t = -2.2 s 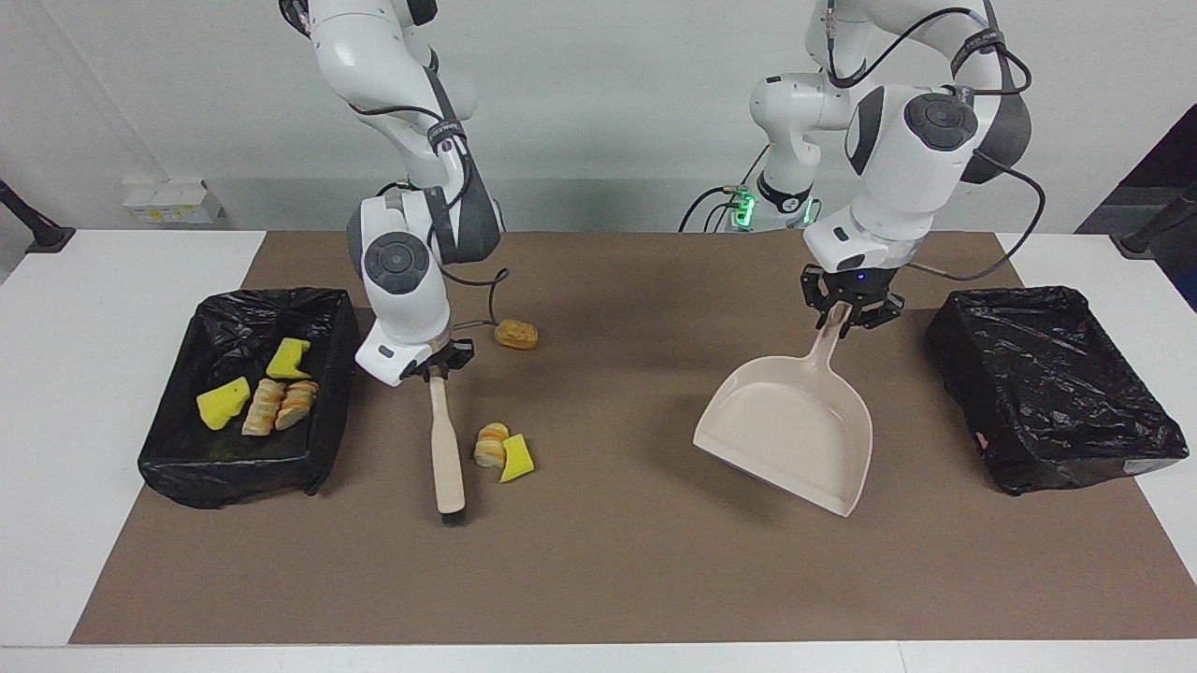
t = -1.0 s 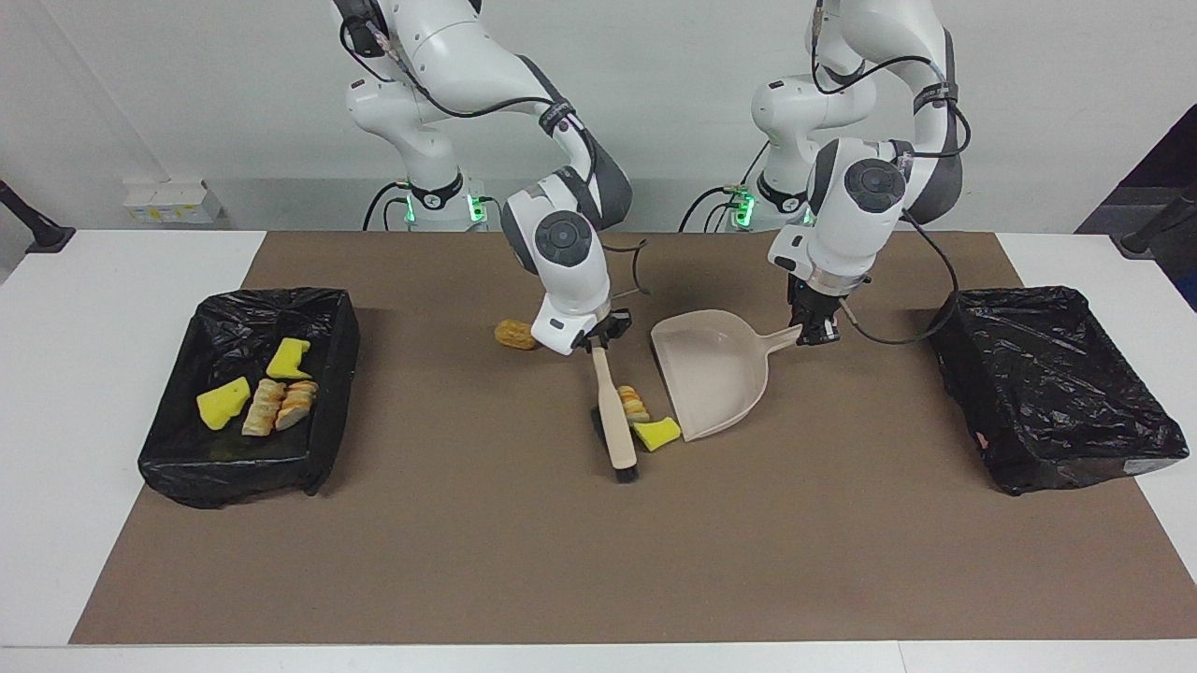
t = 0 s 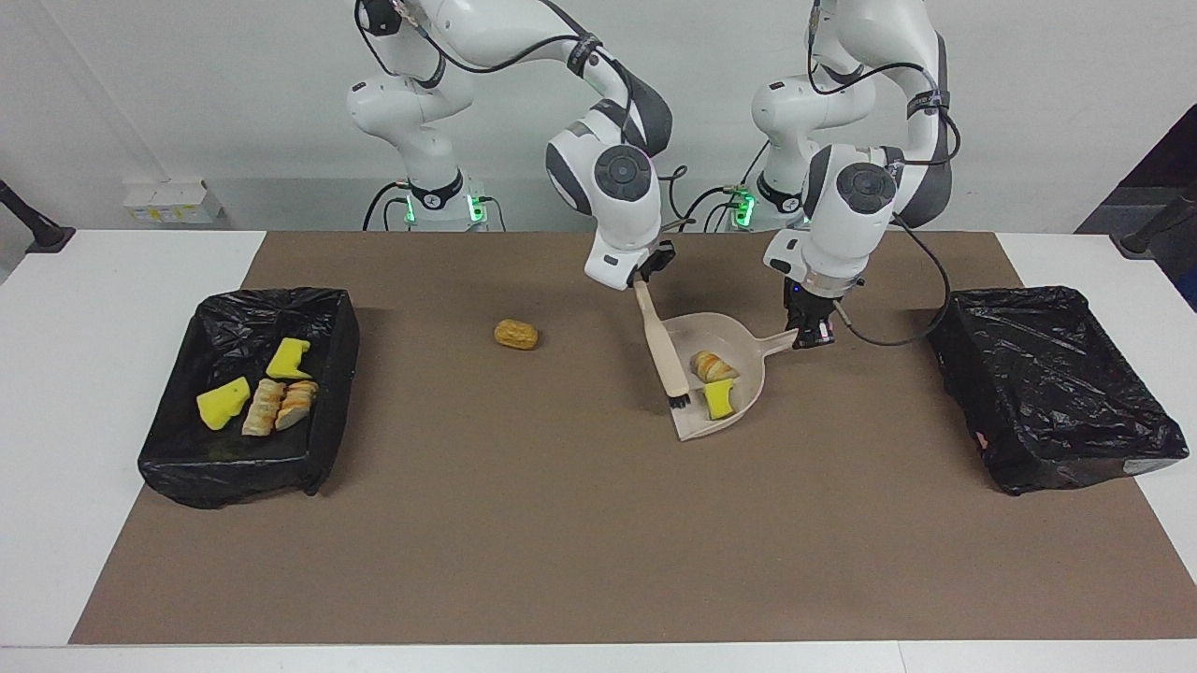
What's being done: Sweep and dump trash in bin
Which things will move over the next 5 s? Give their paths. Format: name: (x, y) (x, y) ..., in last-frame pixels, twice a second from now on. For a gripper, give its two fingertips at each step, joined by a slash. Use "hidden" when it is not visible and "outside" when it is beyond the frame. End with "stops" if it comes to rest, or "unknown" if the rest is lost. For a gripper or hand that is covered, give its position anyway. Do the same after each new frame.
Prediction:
beige hand brush: (662, 346) (568, 325) (478, 327) (467, 332) (509, 349) (502, 329) (469, 313) (487, 322) (566, 327) (633, 324) (663, 323)
beige dustpan: (716, 370) (720, 378) (716, 370) (711, 361) (711, 361) (711, 361) (709, 359) (704, 356) (701, 353) (702, 350) (718, 355)
brown bread roll: (516, 335) (516, 335) (496, 335) (492, 332) (493, 328) (500, 332) (502, 338) (527, 339) (595, 340) (665, 331) (701, 326)
robot's right gripper: (632, 285)/(645, 280) (548, 260)/(561, 258) (477, 261)/(491, 262) (471, 267)/(484, 269) (543, 288)/(554, 291) (528, 259)/(540, 264) (485, 242)/(498, 246) (486, 257)/(499, 259) (562, 265)/(575, 265) (632, 264)/(644, 263) (661, 265)/(674, 263)

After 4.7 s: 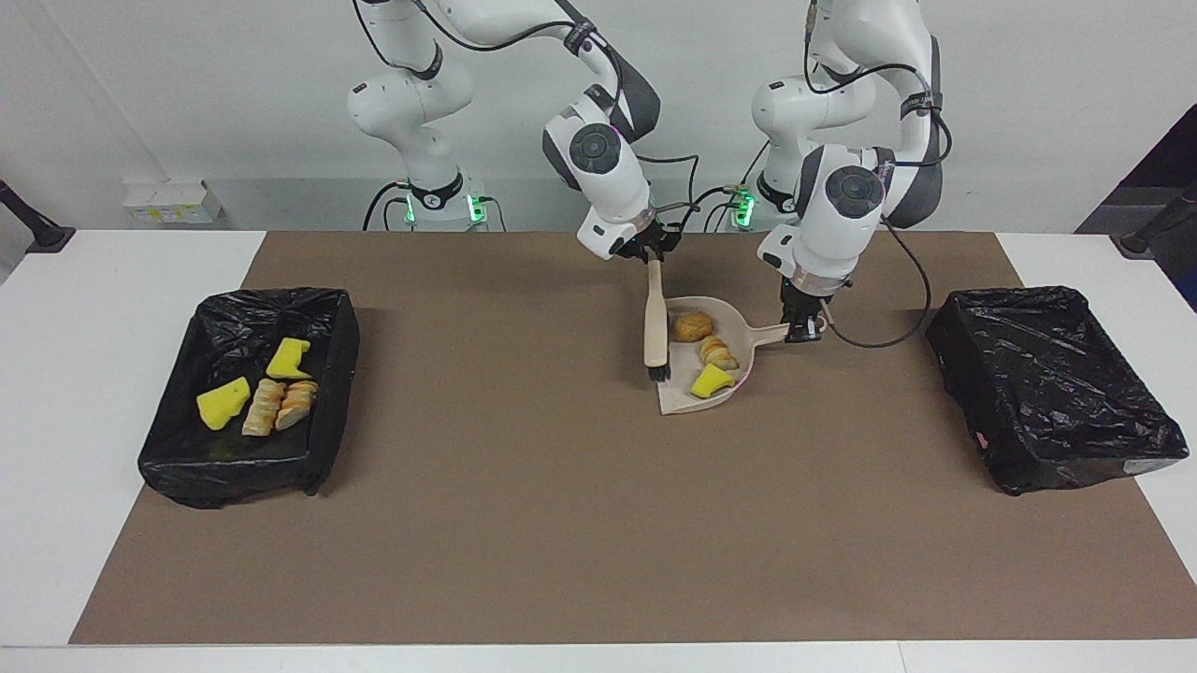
beige hand brush: (655, 322) (668, 323) (672, 317) (668, 297) (651, 275) stops
beige dustpan: (703, 350) (727, 359) (795, 349) (906, 334) (1020, 336) (1098, 336) (1127, 334) (1143, 331) (1158, 336) (1118, 348) (1062, 363)
striped croissant: (718, 353) (737, 359) (809, 348) (914, 329) (1020, 328) (1098, 331) (1101, 346) (1057, 368) (1044, 379) hidden hidden
yellow sponge piece: (711, 381) (735, 389) (812, 379) (931, 362) (1052, 359) (1134, 360) (1148, 366) (1131, 369) (1104, 385) hidden hidden
brown bread roll: (692, 325) (707, 327) (774, 316) (870, 299) (966, 305) (1039, 311) (1042, 324) (1004, 338) (1004, 343) hidden hidden
robot's left gripper: (788, 328)/(792, 342) (808, 330)/(814, 344) (886, 310)/(894, 325) (991, 278)/(1005, 291) (1081, 260)/(1101, 271) (1177, 252)/outside outside outside outside outside (1156, 279)/(1178, 292)
robot's right gripper: (648, 261)/(661, 259) (662, 264)/(675, 262) (662, 263)/(675, 260) (661, 235)/(674, 234) (643, 218)/(655, 218) (642, 226)/(653, 226) (640, 232)/(654, 232) (623, 248)/(658, 250) (512, 227)/(562, 234) (415, 216)/(470, 226) (350, 226)/(410, 237)

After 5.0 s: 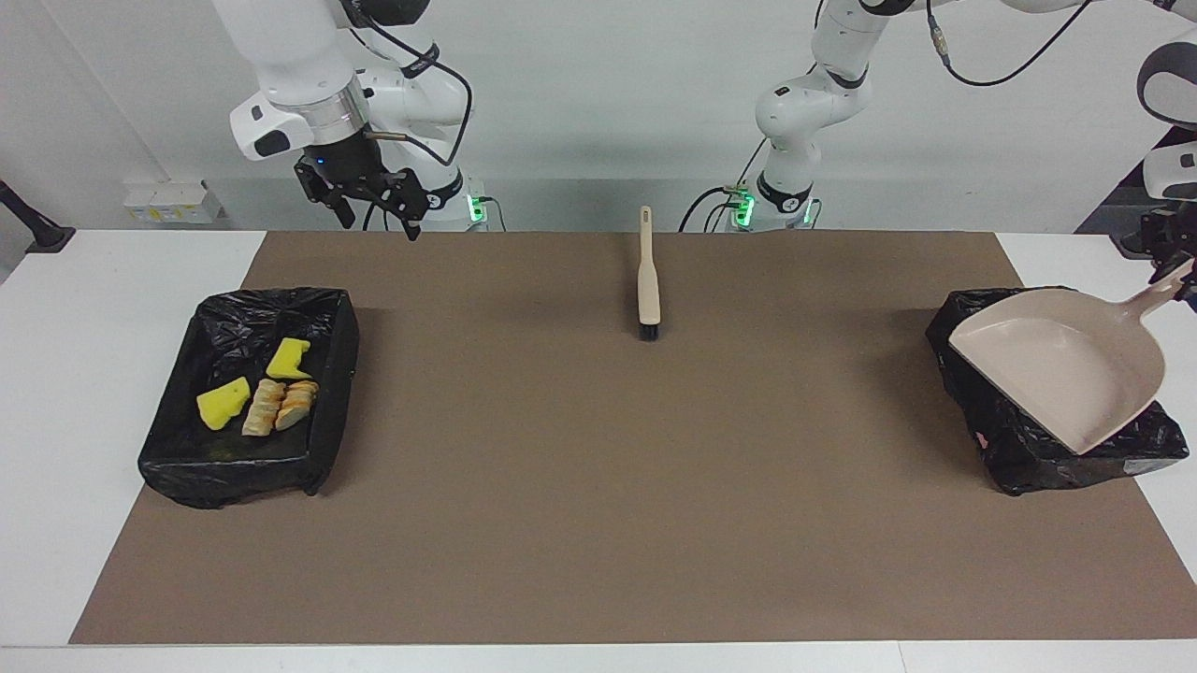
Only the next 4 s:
beige dustpan: (1068, 361) (939, 390) (778, 417) (697, 437) (689, 450) stops
robot's left gripper: (1163, 280)/(1185, 293) (989, 295)/(1012, 304) (774, 310)/(794, 314) (675, 356)/(692, 357) (669, 366)/(686, 366) (659, 366)/(698, 365) (754, 346)/(809, 344) (890, 297)/(950, 296) (919, 234)/(984, 232)
robot's right gripper: (353, 225)/(413, 236) (315, 238)/(381, 248) (314, 239)/(380, 248) (312, 238)/(378, 248) (308, 237)/(374, 247) (303, 238)/(368, 249) (301, 238)/(367, 249) (289, 237)/(353, 250) (289, 237)/(354, 250)

